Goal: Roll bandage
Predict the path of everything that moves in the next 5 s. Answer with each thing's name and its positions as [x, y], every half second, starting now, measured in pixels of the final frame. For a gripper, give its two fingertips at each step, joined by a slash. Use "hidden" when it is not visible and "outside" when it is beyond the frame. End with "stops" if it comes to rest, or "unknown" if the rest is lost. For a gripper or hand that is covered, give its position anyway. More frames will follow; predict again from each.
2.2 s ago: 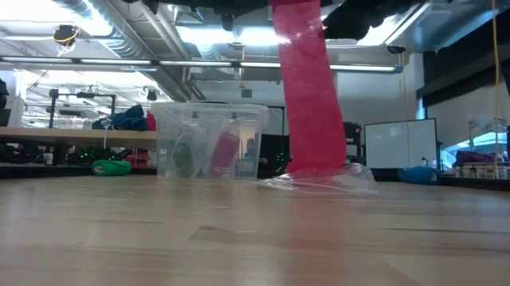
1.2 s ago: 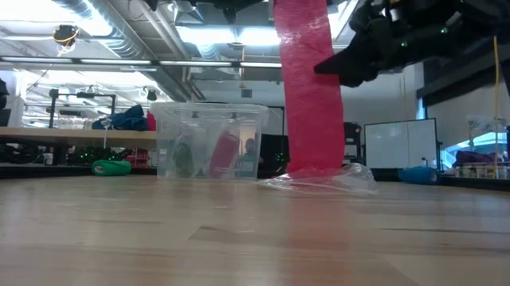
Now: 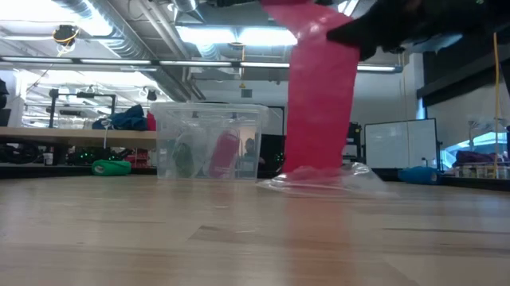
red bandage: [317, 86] [333, 73] [357, 43] [329, 53] [309, 64] [303, 82] [299, 100] [295, 118] [294, 130] [298, 135] [299, 123]
clear plastic bag: [328, 181] [349, 185] [363, 189] stops
robot's left gripper: outside [256, 12]/[257, 13] [264, 39]/[264, 40] [282, 57]/[282, 57] [289, 55]/[289, 56] [292, 47]/[292, 48] [288, 55]/[288, 55] [283, 76]/[283, 76] [281, 115]/[281, 115] [285, 111]/[285, 111] [285, 83]/[285, 83]
robot's right gripper: [329, 35]/[328, 35] outside outside outside outside [300, 1]/[300, 1] [286, 82]/[289, 86] [288, 66]/[292, 79] [297, 60]/[299, 76] [362, 32]/[355, 53] [413, 74]/[401, 100]

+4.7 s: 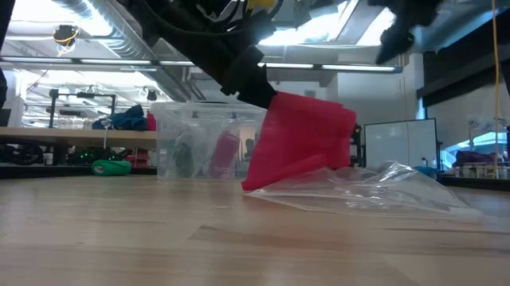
red bandage: [300, 140] [297, 111] [303, 103] [317, 69] [327, 60] [326, 69] [329, 77] [336, 40] [319, 72] [296, 123] [290, 117]
robot's left gripper: [285, 110]/[285, 110] [287, 61]/[287, 62] [287, 53]/[287, 53] [283, 61]/[283, 61] [288, 85]/[288, 86] [288, 100]/[288, 100] [292, 124]/[291, 124] [300, 42]/[300, 42] [294, 51]/[294, 51] [267, 105]/[267, 104] [272, 29]/[271, 29]
robot's right gripper: [390, 43]/[379, 66] [375, 82]/[366, 104] [327, 93]/[325, 105] [324, 48]/[323, 50] outside outside outside [320, 40]/[322, 40] [323, 79]/[330, 80] [313, 61]/[318, 76] [349, 29]/[347, 47]

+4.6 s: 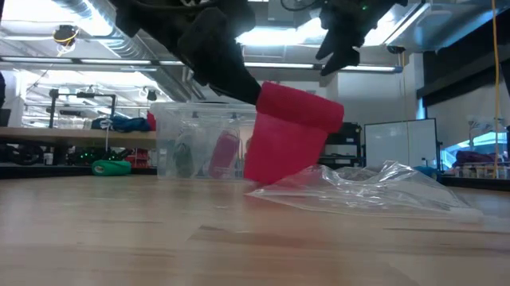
red bandage: [292, 131] [290, 114] [287, 96] [289, 86] [295, 86] [307, 85] [326, 81] [338, 65] [330, 34] [323, 37] [319, 51]
robot's left gripper: [268, 104]/[268, 104] [270, 8]/[270, 8] outside outside outside outside outside [250, 23]/[250, 23] [275, 40]/[275, 40] [291, 53]/[291, 54] [295, 44]/[295, 44]
robot's right gripper: [318, 58]/[322, 74] [348, 21]/[344, 40] [322, 31]/[317, 48] [302, 53]/[298, 63] [297, 53]/[296, 54] [308, 39]/[308, 40] outside outside outside outside outside

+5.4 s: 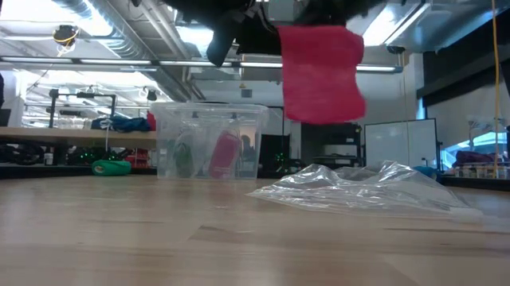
red bandage: [322, 72] [300, 106] [299, 103] [299, 105] [300, 114] [301, 109] [303, 96] [303, 95] [304, 75] [311, 66] [322, 54]
clear plastic bag: [363, 189] [363, 189] [363, 189] [366, 190] [371, 192] stops
robot's left gripper: [293, 51]/[293, 51] [278, 90]/[279, 89] [281, 86]/[281, 85] [279, 89]/[279, 89] [278, 92]/[278, 91] [277, 84]/[278, 84] [280, 75]/[280, 75] [281, 74]/[281, 74] [281, 75]/[281, 74] [282, 68]/[282, 68] [294, 16]/[294, 15]
robot's right gripper: [287, 35]/[289, 41] [296, 105]/[304, 114] [277, 91]/[284, 103] [299, 68]/[303, 85] [325, 56]/[326, 75] [375, 41]/[361, 57] [357, 102]/[353, 111] [331, 89]/[327, 99] [330, 16]/[330, 17] [311, 4]/[311, 5] [326, 75]/[327, 76]

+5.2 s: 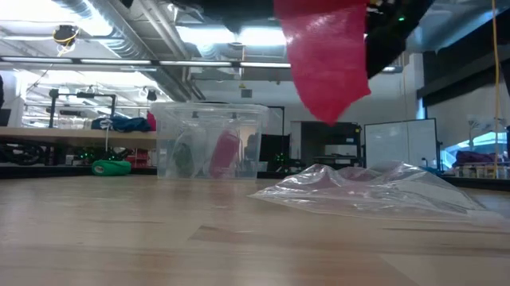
red bandage: [325, 46] [317, 87] [307, 91] [300, 91] [310, 86] [315, 87] [313, 86] [308, 85] [310, 86] stops
robot's left gripper: [285, 8]/[285, 8] outside [271, 29]/[271, 29] [273, 21]/[273, 21] [277, 9]/[277, 9] outside outside stops
robot's right gripper: [353, 88]/[352, 89] [357, 65]/[353, 72] [327, 65]/[324, 76] [306, 37]/[301, 53] [293, 44]/[293, 45] [294, 64]/[294, 65] [296, 63]/[296, 66] [306, 14]/[297, 35] [345, 47]/[335, 68] [326, 67]/[316, 87] [318, 64]/[308, 82]

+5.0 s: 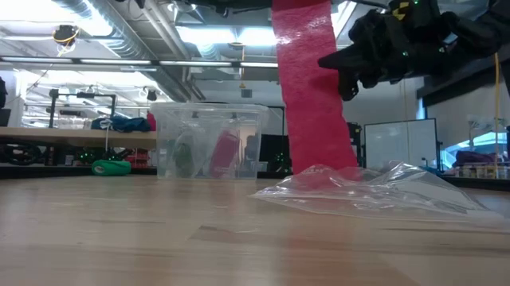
red bandage: [313, 87] [314, 87] [319, 86] [347, 76] [346, 31] [320, 35] [324, 41] [330, 53] [337, 55] [338, 67] [320, 118]
robot's left gripper: [277, 1]/[277, 1] outside outside [253, 2]/[253, 2] [268, 30]/[268, 30] [290, 65]/[290, 65] [302, 70]/[302, 71] [304, 64]/[304, 65] [306, 58]/[306, 59] [301, 74]/[301, 75] [282, 112]/[282, 113]
robot's right gripper: [318, 64]/[308, 82] [308, 94]/[306, 98] [317, 56]/[317, 56] outside outside outside outside [273, 28]/[279, 38] [286, 49]/[294, 63] [281, 54]/[292, 73] [314, 81]/[325, 102]

